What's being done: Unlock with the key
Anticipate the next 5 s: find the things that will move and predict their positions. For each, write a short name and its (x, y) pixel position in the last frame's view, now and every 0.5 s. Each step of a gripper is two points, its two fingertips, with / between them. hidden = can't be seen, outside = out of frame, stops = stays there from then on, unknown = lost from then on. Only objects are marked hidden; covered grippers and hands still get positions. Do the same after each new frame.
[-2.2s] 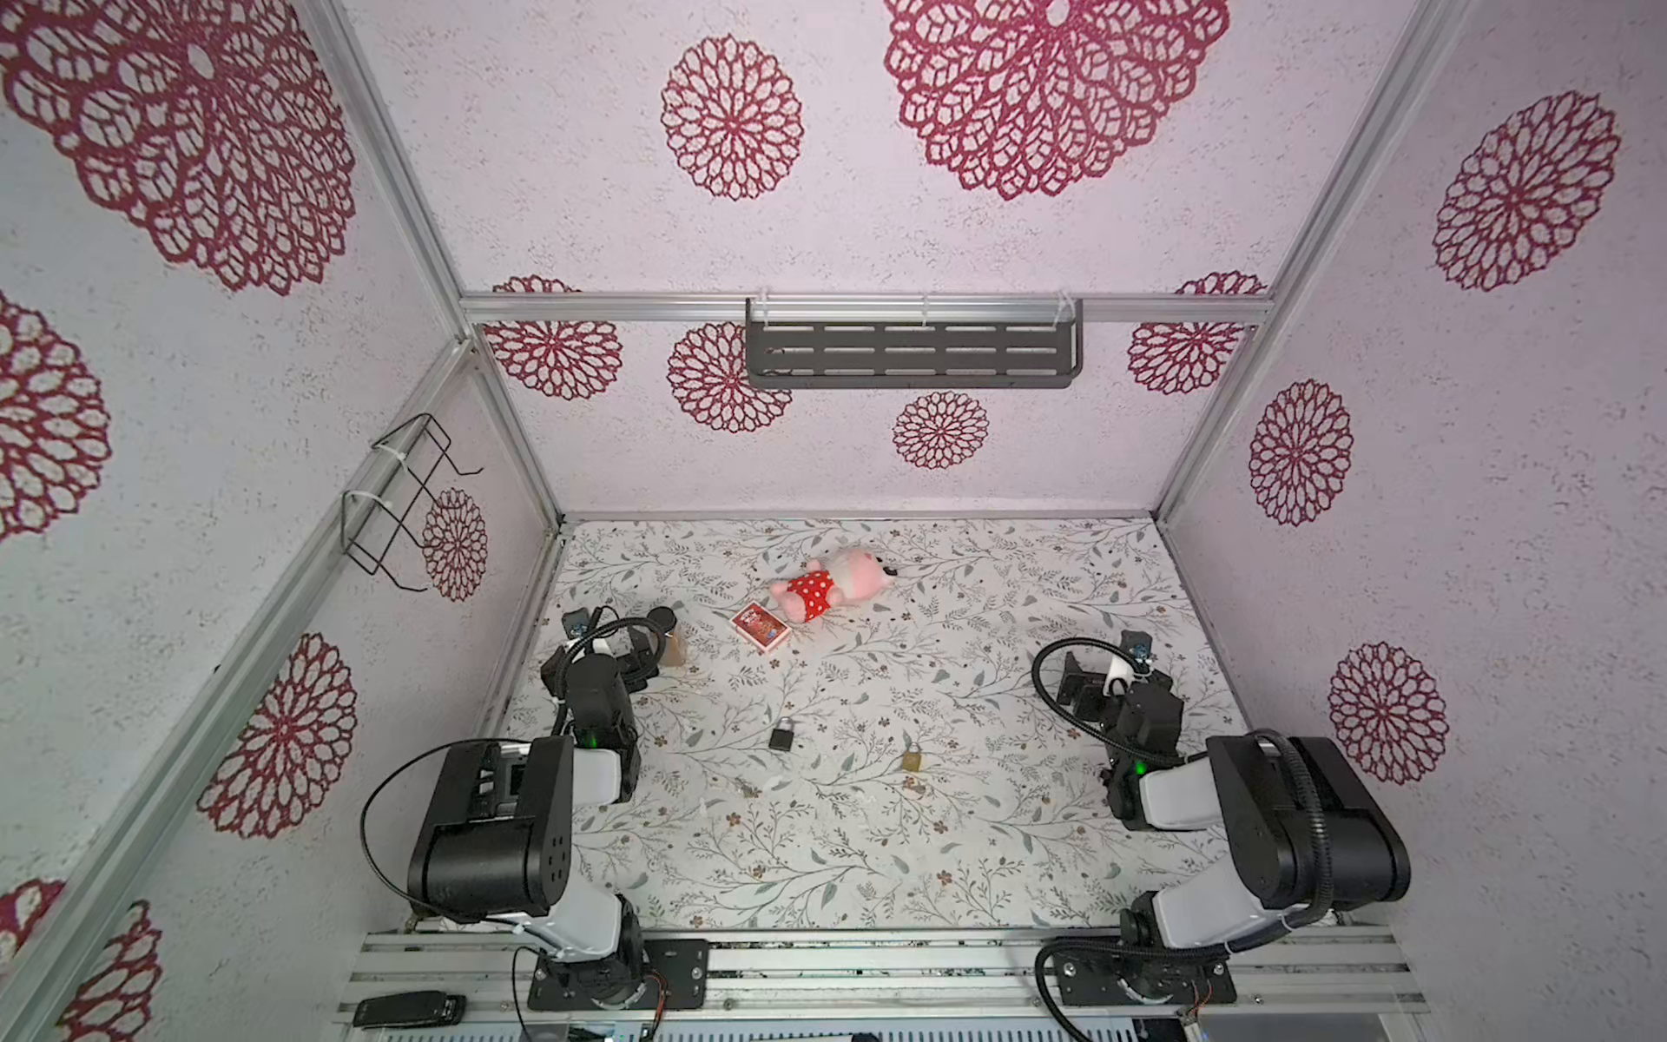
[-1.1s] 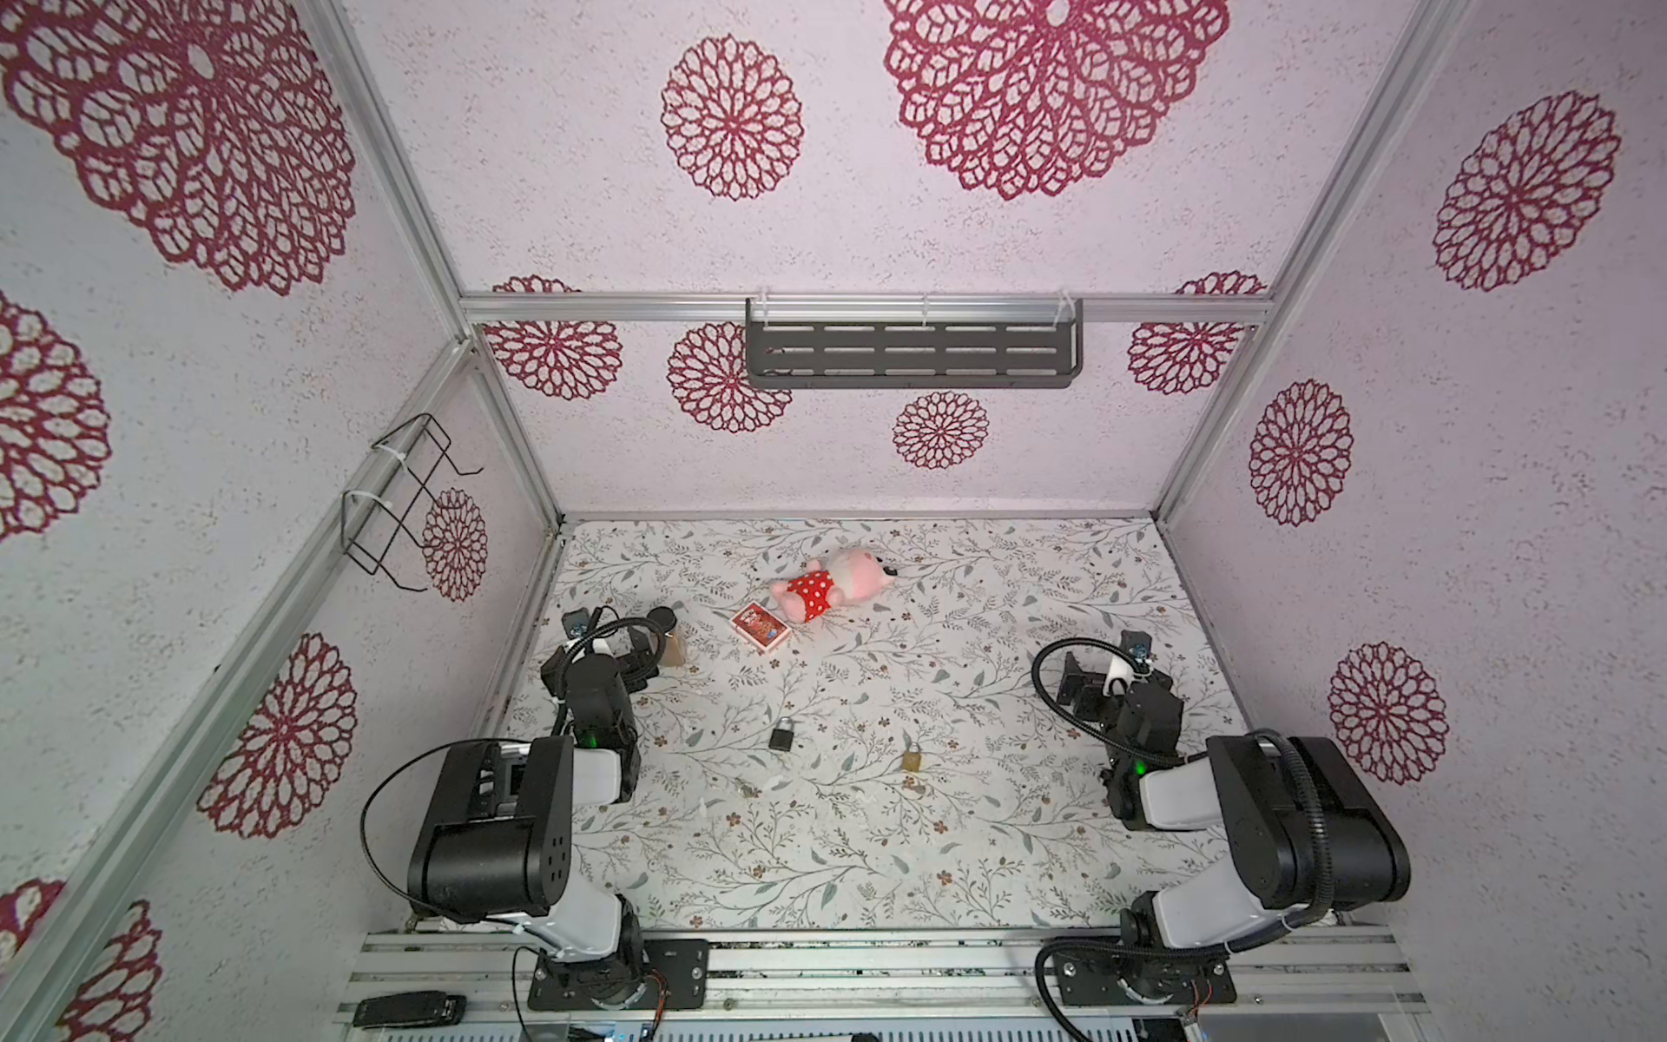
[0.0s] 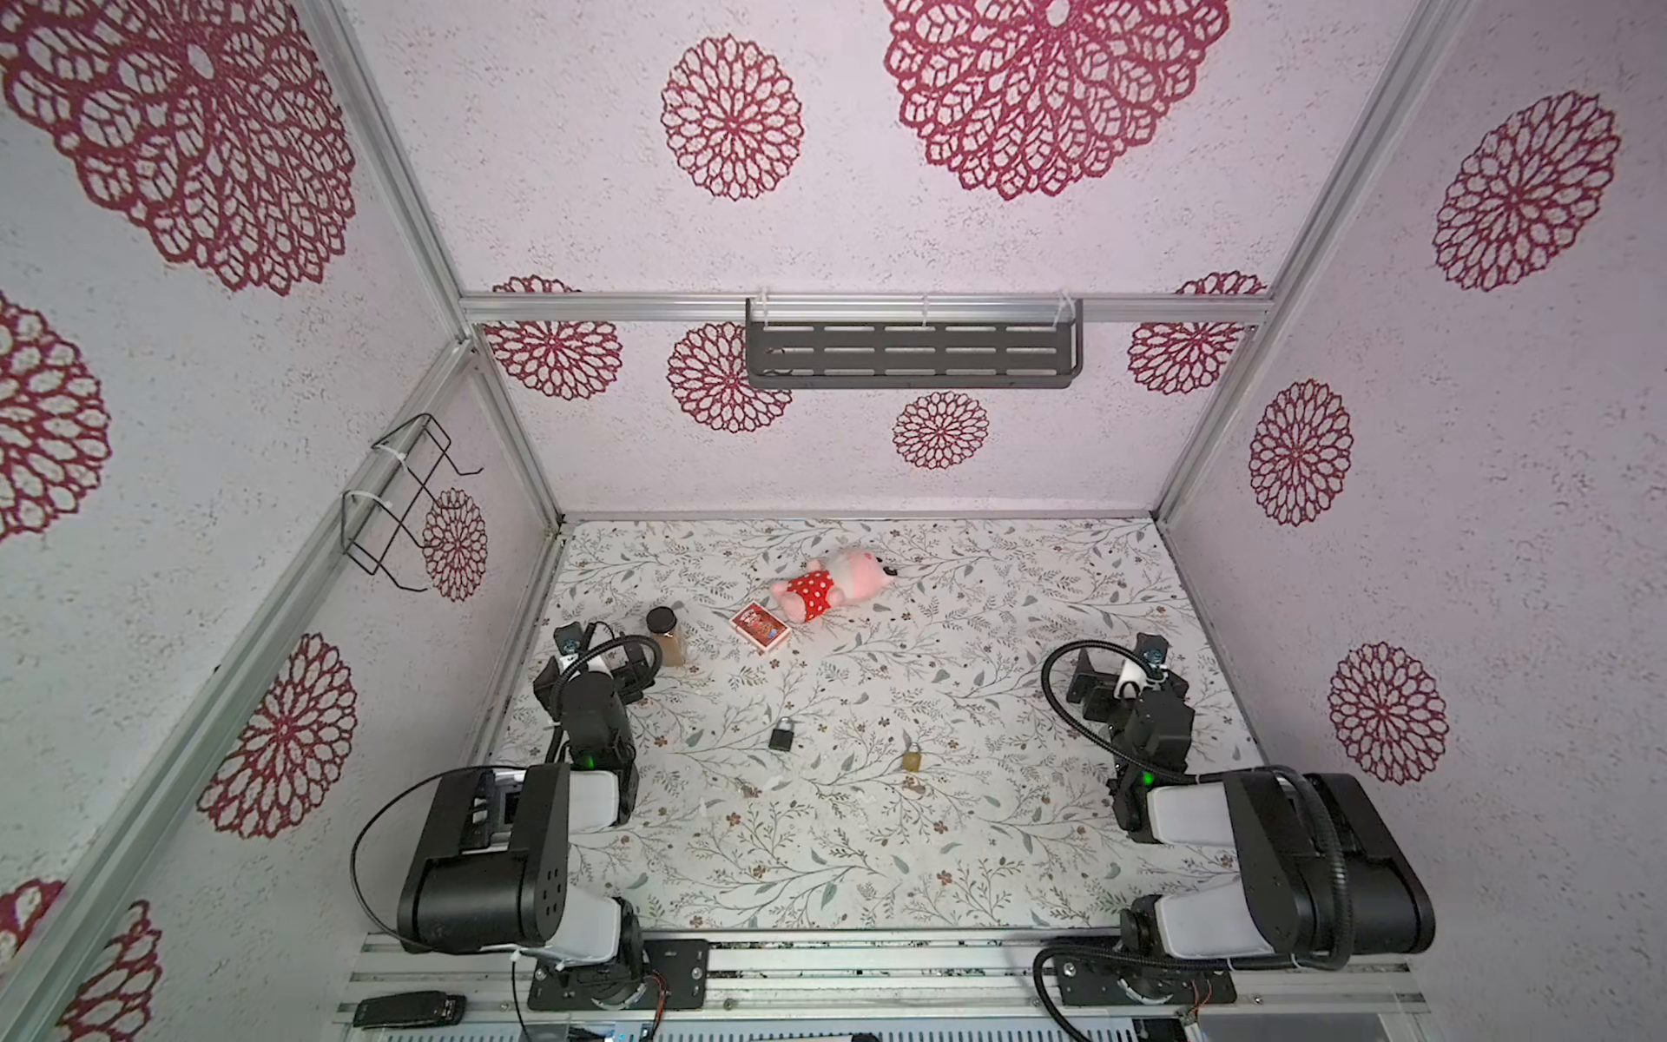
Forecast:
robot's left gripper: (553, 661)/(619, 638) (530, 645)/(596, 609) (543, 676)/(592, 626) (632, 693)/(682, 653) (724, 734)/(779, 705) (764, 748)/(817, 717) (771, 747)/(822, 712) (769, 748)/(820, 714) (762, 749)/(813, 713) (766, 750)/(818, 716) (774, 750)/(827, 717)
robot's right gripper: (1084, 652)/(1153, 662) (1098, 621)/(1166, 638) (1079, 650)/(1137, 674) (1014, 681)/(1071, 694) (946, 742)/(1003, 741) (910, 780)/(957, 770) (897, 780)/(937, 769) (889, 789)/(926, 776) (883, 807)/(915, 795) (904, 806)/(928, 798) (912, 806)/(927, 800)

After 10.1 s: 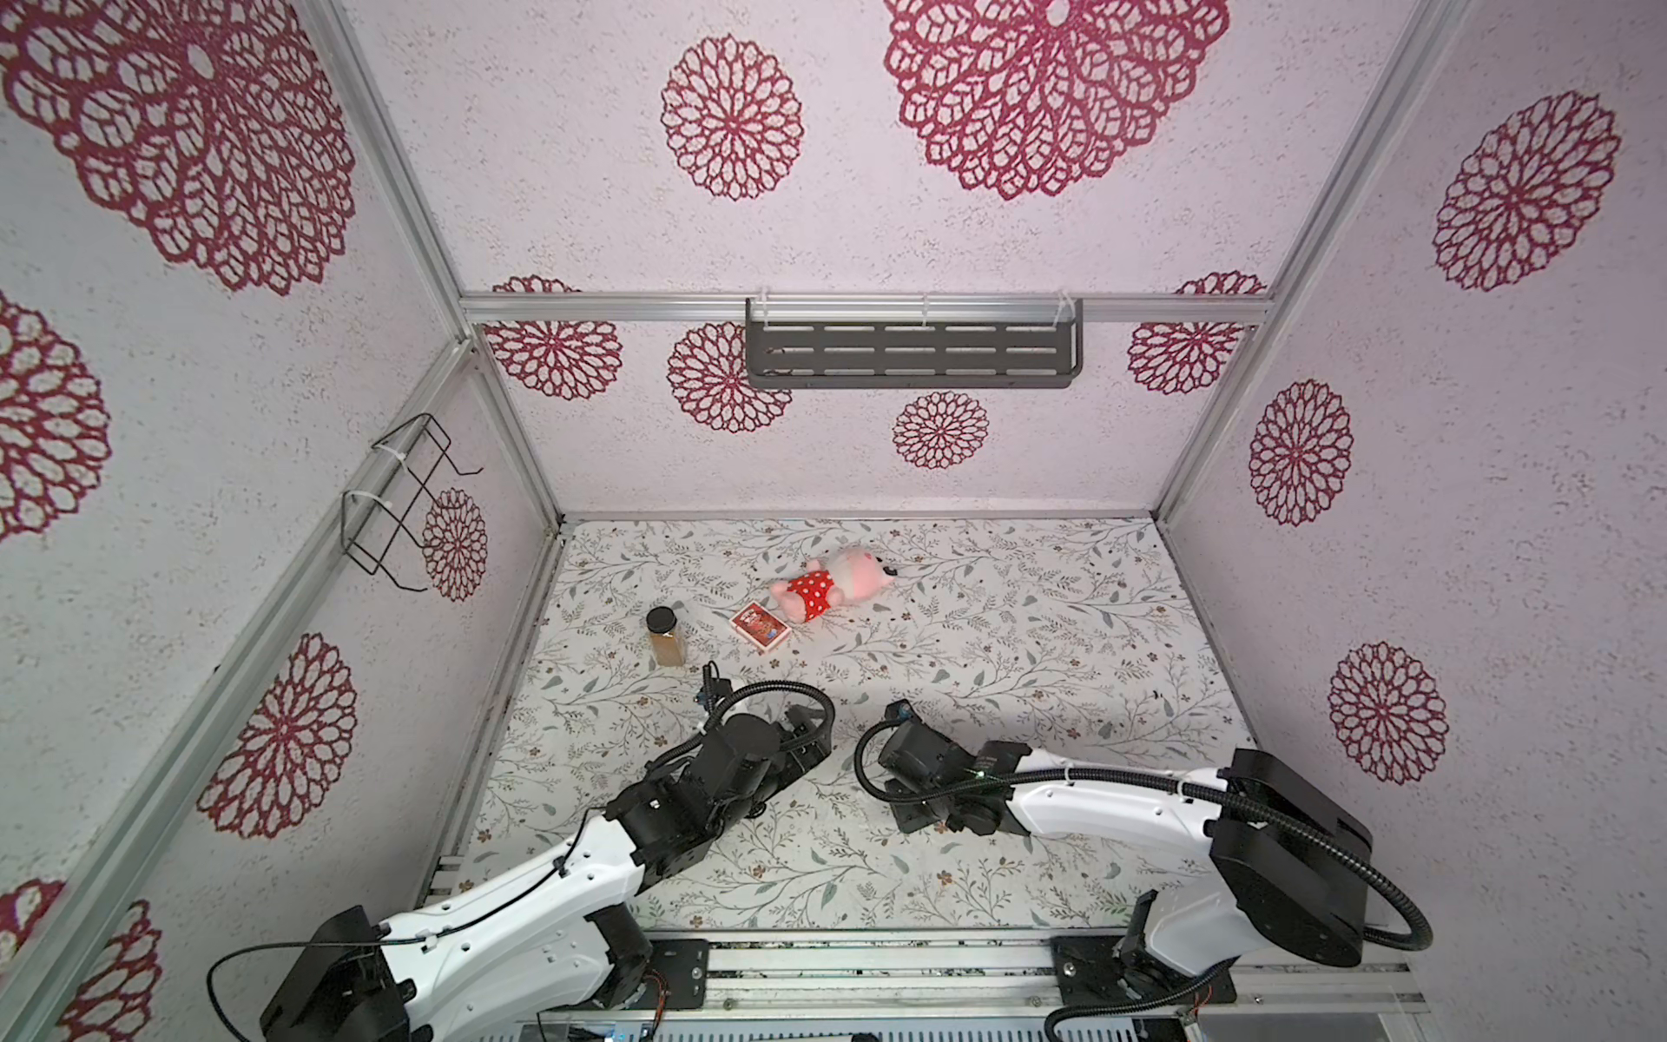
robot's left gripper: (782, 753)/(828, 717) (818, 741)/(850, 718) (867, 727)/(887, 715) (884, 731)/(898, 724) (888, 735)/(896, 731) (893, 734)/(896, 733) (883, 725)/(885, 724) (869, 695)/(872, 693) stops
robot's right gripper: (906, 792)/(907, 791) (905, 785)/(907, 784) (901, 775)/(902, 774) (899, 769)/(901, 768) (900, 765)/(901, 763) (900, 763)/(901, 762) (896, 752)/(919, 736) (890, 746)/(915, 721) (872, 739)/(894, 714) (865, 732)/(880, 714) (868, 720)/(879, 708)

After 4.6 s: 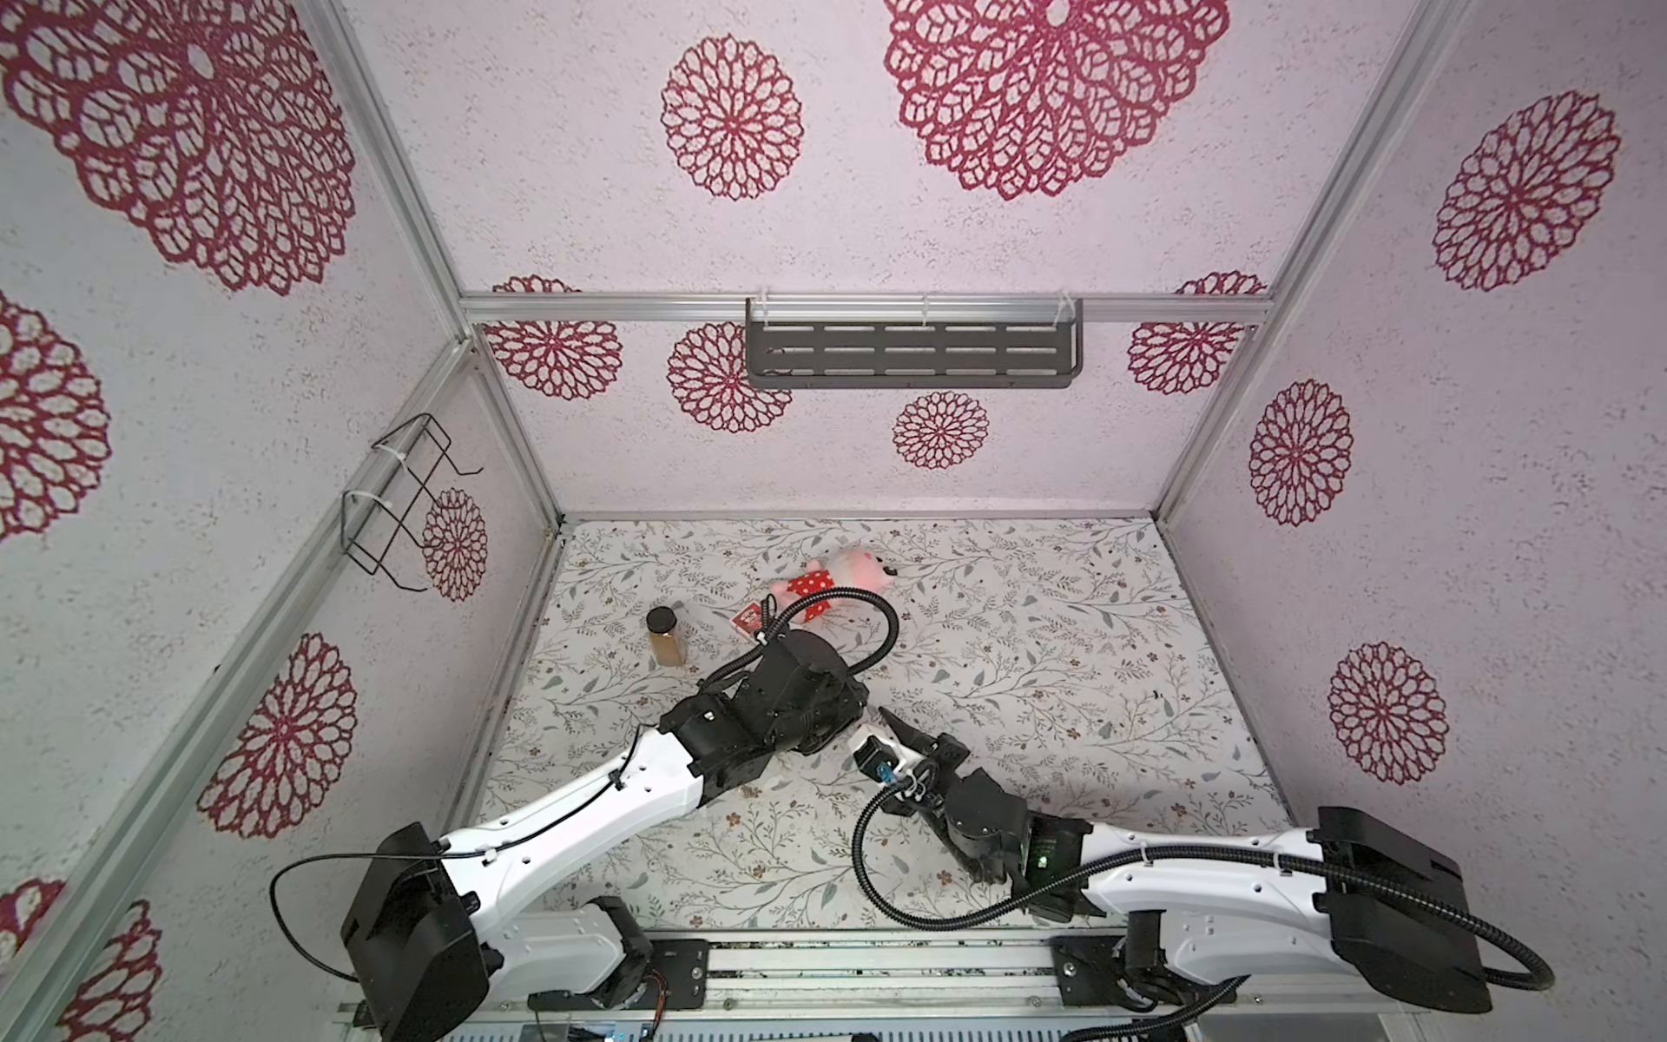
small silver key: (875, 703) (873, 701) (874, 698) (875, 696) (891, 687) (900, 687) (895, 687) (892, 680) (895, 677) (902, 680) (912, 685)
robot's left gripper: (863, 692)/(865, 690) (869, 687)/(871, 685) (869, 687)/(871, 685) (870, 687)/(872, 685) (846, 678)/(873, 654) (812, 661)/(839, 648) (869, 659)/(890, 655) (894, 659)/(905, 658) stops
robot's right gripper: (866, 727)/(880, 711) (870, 717)/(880, 707) (875, 710)/(883, 703) (880, 705)/(882, 703) (880, 710)/(882, 709) (909, 692)/(911, 691) (896, 700)/(896, 699) (896, 686)/(897, 685) (896, 684)/(897, 684) (902, 687)/(904, 686) (917, 700)/(927, 695)

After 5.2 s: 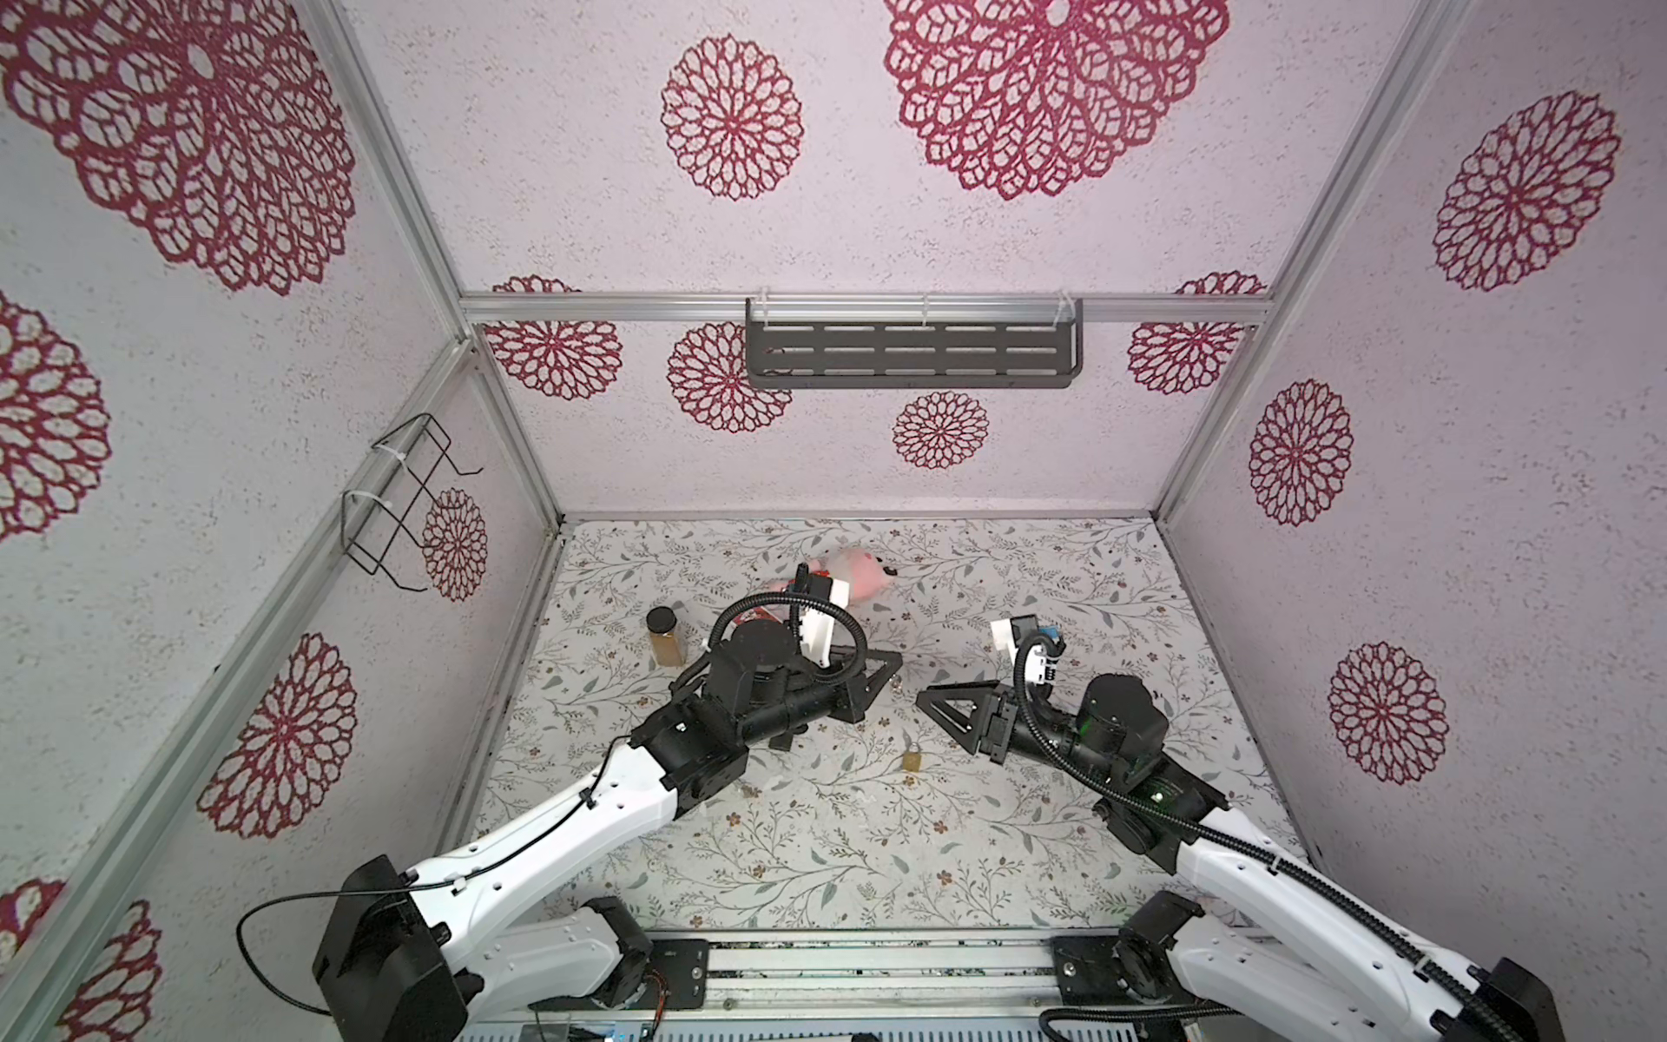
small silver key: (917, 688) (904, 679) (901, 675) (901, 675) (922, 675) (961, 701) (990, 727) stops
robot's left gripper: (897, 659)/(899, 659) (909, 660)/(911, 661) (910, 659)/(912, 660) (911, 655)/(913, 656) (892, 642)/(922, 646) (865, 668)/(905, 661) (884, 709)/(928, 705) (882, 740)/(926, 739) (892, 750)/(930, 750) (894, 758)/(925, 759) (894, 761)/(919, 763)
robot's right gripper: (918, 698)/(926, 692) (901, 689)/(906, 687) (901, 683)/(903, 681) (902, 681)/(903, 680) (924, 685)/(924, 685) (962, 711)/(963, 711) (990, 740)/(991, 740) stops

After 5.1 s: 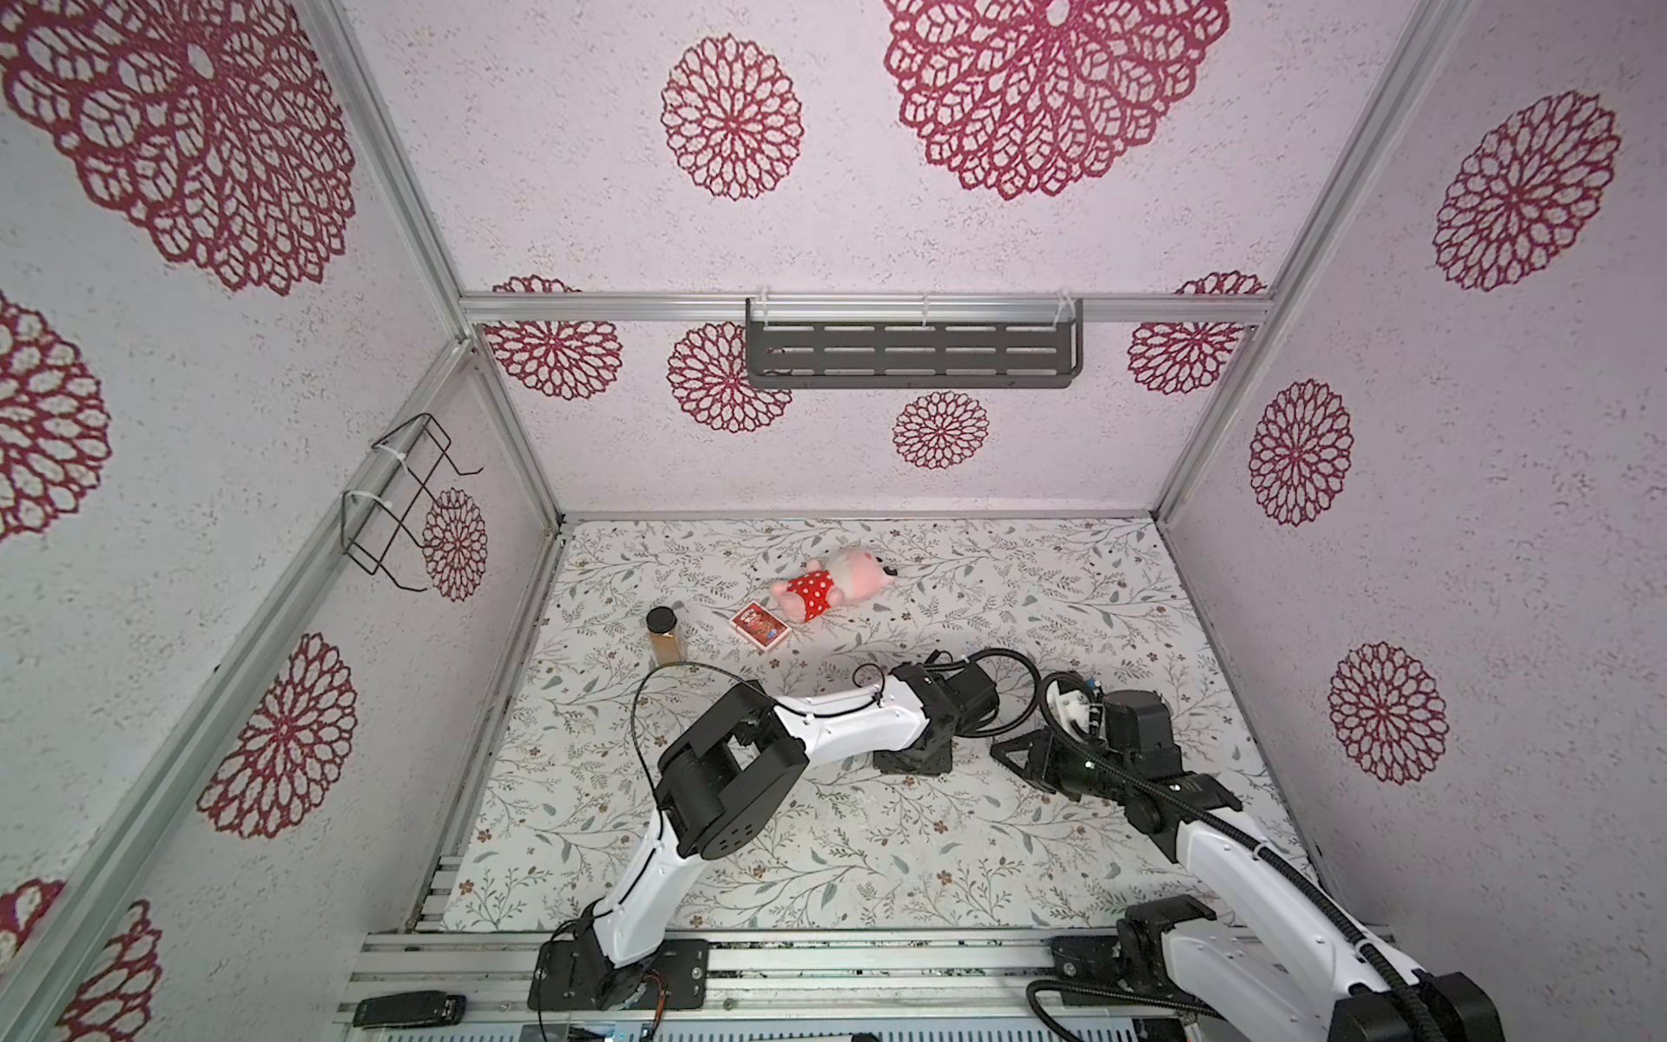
small silver key: (992, 740) (992, 740) (992, 740) (971, 746) (949, 753) (910, 752) (871, 737) hidden hidden hidden hidden
robot's left gripper: (894, 762)/(919, 763) (895, 763)/(919, 764) (896, 765)/(918, 766) (892, 761)/(911, 761) (857, 732)/(875, 725) (829, 719)/(846, 708) stops
robot's right gripper: (992, 751)/(994, 752) (991, 749)/(993, 750) (992, 749)/(993, 750) (993, 753)/(994, 754) (961, 761)/(963, 761) (912, 763)/(913, 763) (867, 747)/(868, 747) (845, 736)/(846, 736) stops

